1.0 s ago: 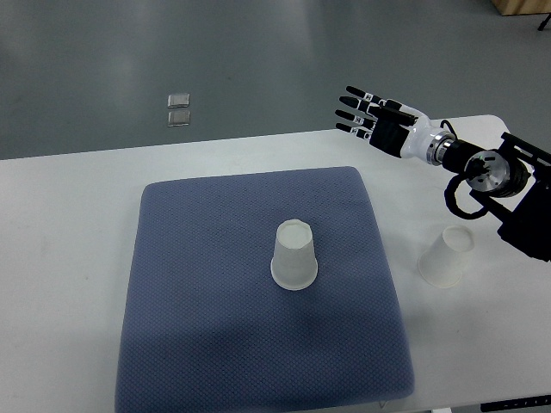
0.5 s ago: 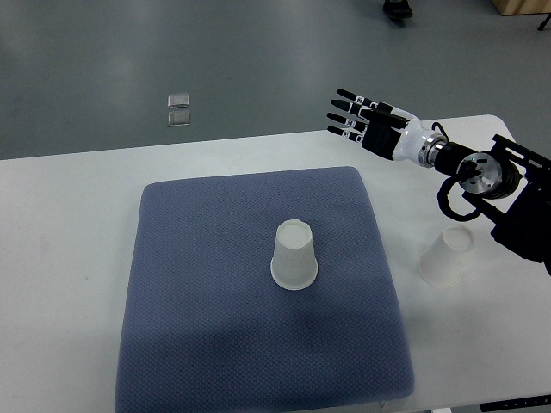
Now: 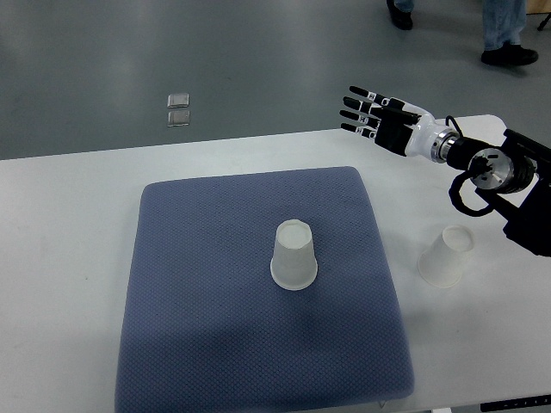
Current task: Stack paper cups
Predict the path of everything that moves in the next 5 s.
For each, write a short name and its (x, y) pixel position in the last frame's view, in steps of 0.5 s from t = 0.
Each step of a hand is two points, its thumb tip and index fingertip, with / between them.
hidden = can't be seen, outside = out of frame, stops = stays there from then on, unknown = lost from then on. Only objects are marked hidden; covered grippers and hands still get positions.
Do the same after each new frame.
white paper cup: (446, 257) (446, 257) (446, 257) (446, 257) (446, 257) (446, 257) (445, 256) (437, 240) (365, 184) (305, 193) (299, 204)
five-fingered robot hand: (368, 108)/(350, 89) (408, 108)/(389, 76) (426, 167)/(399, 115) (473, 223)/(431, 169) (470, 270)/(428, 219) (466, 268)/(429, 227) (462, 266)/(431, 235) (451, 249)/(423, 222) (383, 190)/(349, 165) (327, 196)/(285, 175) (319, 207)/(278, 188)

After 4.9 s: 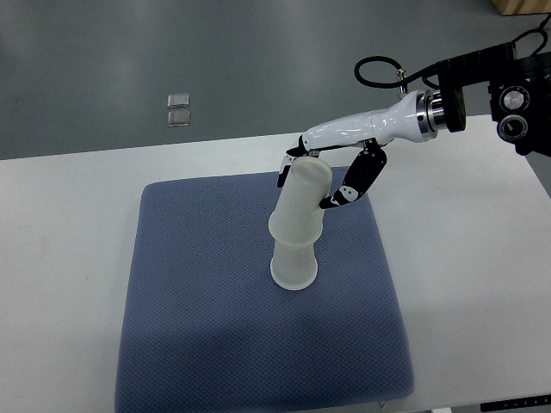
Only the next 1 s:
white paper cup: (300, 202) (295, 211) (295, 238)
five-fingered robot hand: (320, 206)/(279, 186) (315, 213)/(275, 194) (321, 226)/(262, 188)

